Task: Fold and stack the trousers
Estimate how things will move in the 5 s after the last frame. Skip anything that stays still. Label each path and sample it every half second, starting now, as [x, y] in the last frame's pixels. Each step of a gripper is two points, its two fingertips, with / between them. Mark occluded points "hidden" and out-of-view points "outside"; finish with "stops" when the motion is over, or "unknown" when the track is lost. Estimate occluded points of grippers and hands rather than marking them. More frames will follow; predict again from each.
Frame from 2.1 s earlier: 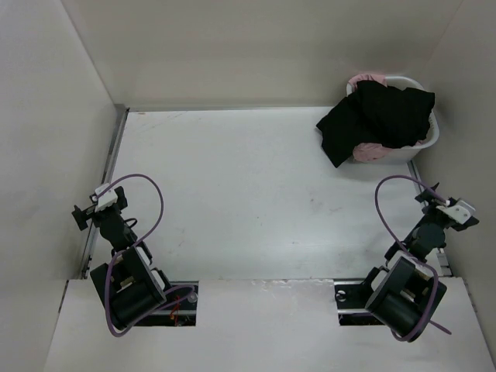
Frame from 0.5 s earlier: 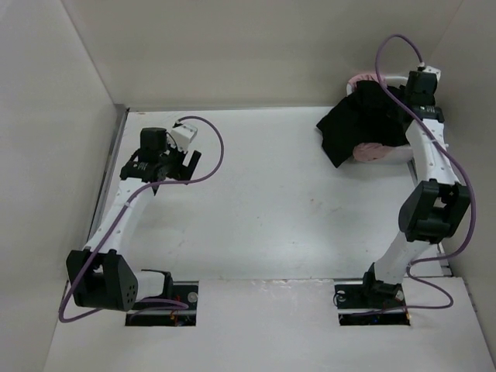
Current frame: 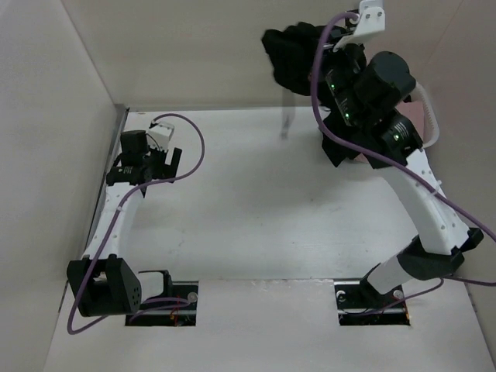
black trousers: [329, 81] [248, 171] [243, 192] [240, 193] [236, 168] [237, 158] [219, 173] [219, 179] [257, 178] [260, 171] [260, 171]
robot's left gripper: [145, 161]/[173, 170] [124, 153]/[155, 159] [144, 186]/[168, 200] [178, 209]/[186, 217] [121, 151]/[122, 152] [95, 155]/[97, 155] [57, 128]/[59, 128] [45, 54]/[48, 54] [155, 116]/[172, 128] [230, 195]/[236, 221] [234, 210]/[244, 233]
robot's right gripper: [314, 34]/[314, 34] [286, 94]/[298, 96] [292, 164]/[317, 170] [272, 190]/[288, 195] [313, 123]/[315, 124] [348, 157]/[349, 158] [319, 198]/[320, 197] [325, 168]/[326, 167] [328, 176]/[329, 177] [349, 183]/[350, 185] [347, 186]/[348, 188]

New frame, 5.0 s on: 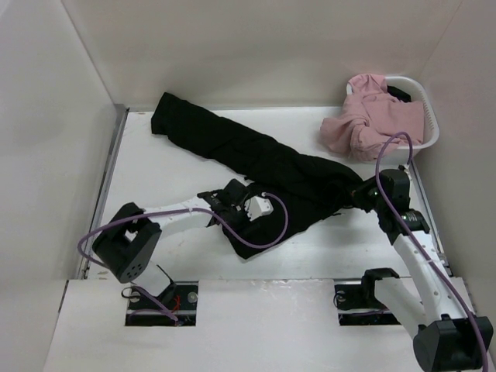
black trousers: [260, 171] [251, 169] [245, 171] [255, 184] [255, 184] [255, 184] [253, 183] [244, 179] [237, 177] stops
robot's left gripper: [237, 222]/[243, 235] [175, 169]/[176, 170] [173, 161]/[176, 165] [162, 168]/[176, 185] [171, 196]/[184, 211] [181, 190]/[192, 201] [179, 198]/[181, 200] [148, 188]/[149, 189] [162, 164]/[163, 166] [150, 176]/[166, 192] [151, 217]/[168, 220]
robot's right gripper: [347, 187]/[348, 188] [343, 178]/[344, 180] [334, 192]/[335, 193] [354, 184]/[370, 205] [351, 214]/[379, 220] [299, 233]/[320, 220] [309, 219]/[315, 216] [308, 188]/[308, 188] [319, 166]/[343, 170] [321, 194]/[344, 207] [310, 216]/[328, 234]

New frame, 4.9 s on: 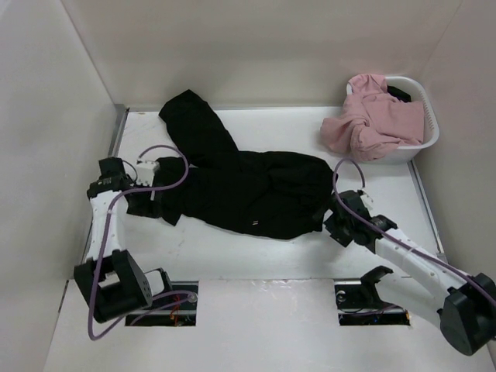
black trousers: [238, 179] [238, 179] [238, 176] [222, 182] [217, 185] [217, 185] [224, 184] [243, 184] [255, 183] stops
robot's left gripper: [144, 211]/[162, 214] [155, 212]/[171, 212] [168, 207]/[169, 207] [124, 183]/[126, 183] [131, 196]/[132, 197] [130, 198]/[132, 199] [125, 201]/[143, 207] [123, 207]/[139, 216] [131, 207]/[144, 218] [151, 190]/[164, 203] [136, 144]/[151, 157]
robot's right gripper: [312, 216]/[330, 233] [305, 216]/[322, 234] [305, 221]/[316, 233] [300, 210]/[307, 218] [268, 232]/[285, 245] [257, 243]/[259, 245] [300, 227]/[300, 227] [351, 215]/[351, 215] [371, 199]/[371, 199] stops

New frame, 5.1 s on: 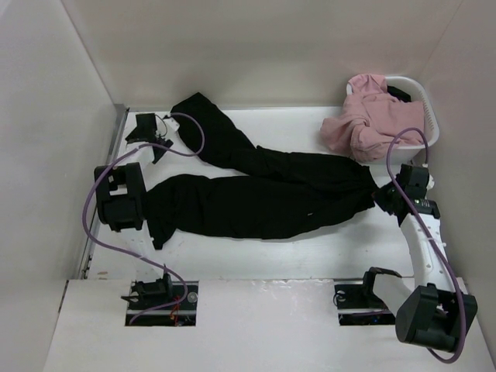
black trousers: [257, 183] [257, 183] [256, 183] [255, 182] [254, 181] [253, 181] [253, 179] [253, 176] [256, 183] [259, 191] [259, 202]
robot's left gripper: [135, 141]/[150, 154] [145, 177]/[159, 187] [155, 198]/[157, 199] [128, 151]/[144, 161] [110, 198]/[127, 204] [122, 202]/[123, 202] [115, 191]/[117, 192] [97, 177]/[98, 178] [110, 217]/[112, 218] [105, 225]/[113, 231] [84, 198]/[102, 209]
robot's right gripper: [374, 196]/[374, 196] [374, 197]/[374, 197] [376, 196]/[376, 196] [376, 198]/[376, 198] [376, 199]/[376, 199] [372, 195]/[387, 217] [352, 211]/[359, 234] [364, 211]/[364, 211] [373, 215]/[373, 215] [377, 222]/[379, 229] [393, 209]/[399, 227]

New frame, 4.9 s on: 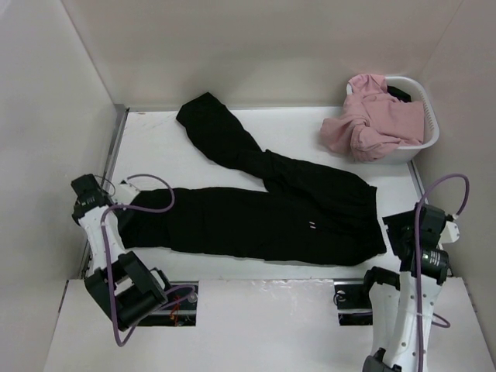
black trousers: [259, 202] [259, 202] [259, 202] [258, 203] [257, 203] [254, 205] [250, 205] [249, 205] [249, 203] [249, 194] [243, 212]
robot's left gripper: [91, 220]/[109, 232] [112, 205]/[127, 212] [103, 172]/[122, 182] [180, 112]/[198, 118] [195, 127]/[204, 129] [178, 148]/[179, 149] [126, 138]/[145, 143] [139, 162]/[154, 161] [135, 141]/[136, 141] [103, 116]/[105, 116] [95, 207]/[97, 207]
robot's right gripper: [387, 218]/[393, 236] [363, 211]/[370, 224] [373, 209]/[382, 225] [366, 182]/[381, 198] [358, 182]/[370, 193] [367, 189]/[368, 190] [368, 179]/[369, 180] [360, 184]/[360, 184] [374, 177]/[375, 178] [378, 163]/[378, 164] [385, 185]/[390, 191]

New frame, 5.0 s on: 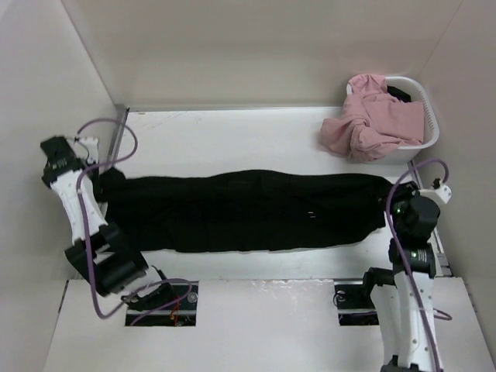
black trousers: [243, 213] [244, 219] [244, 219] [242, 222] [241, 221] [237, 217] [227, 210] [218, 204] [212, 200] [212, 200] [216, 202]
robot's left gripper: [94, 190]/[96, 190] [105, 234]/[107, 234] [102, 229]/[104, 229] [87, 228]/[101, 229] [85, 196]/[107, 200] [111, 204]/[116, 205] [134, 182]/[139, 184] [130, 184]/[136, 185] [130, 184]/[135, 186] [117, 175]/[135, 180] [214, 162]/[226, 175]
robot's right gripper: [383, 181]/[386, 184] [390, 203]/[396, 230] [365, 223]/[367, 232] [371, 213]/[375, 238] [362, 217]/[366, 242] [366, 224]/[366, 224] [368, 175]/[368, 175] [257, 171]/[257, 171] [206, 198]/[226, 190] [272, 158]/[272, 158] [282, 215]/[282, 215]

